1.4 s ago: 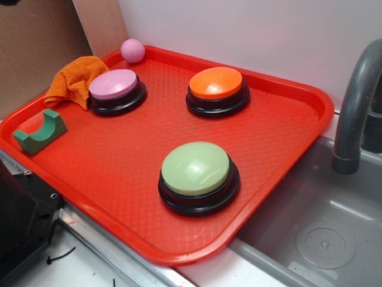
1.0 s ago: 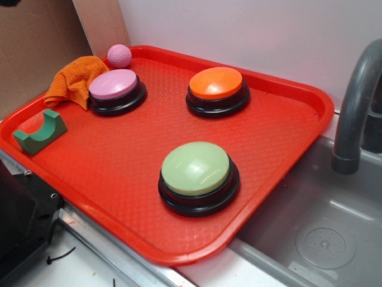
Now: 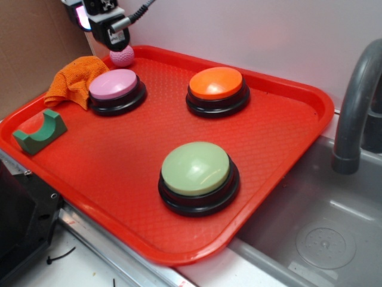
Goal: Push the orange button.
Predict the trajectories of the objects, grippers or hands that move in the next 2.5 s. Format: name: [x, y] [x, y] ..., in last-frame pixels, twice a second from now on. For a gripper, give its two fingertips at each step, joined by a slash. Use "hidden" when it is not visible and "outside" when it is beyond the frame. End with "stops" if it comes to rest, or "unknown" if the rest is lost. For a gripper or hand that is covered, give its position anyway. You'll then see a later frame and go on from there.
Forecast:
robot's right gripper: [99, 31]/[123, 45] [161, 43]/[189, 57] [194, 73]/[223, 86] [204, 76]/[232, 89] [202, 74]/[229, 90] [194, 48]/[222, 64]

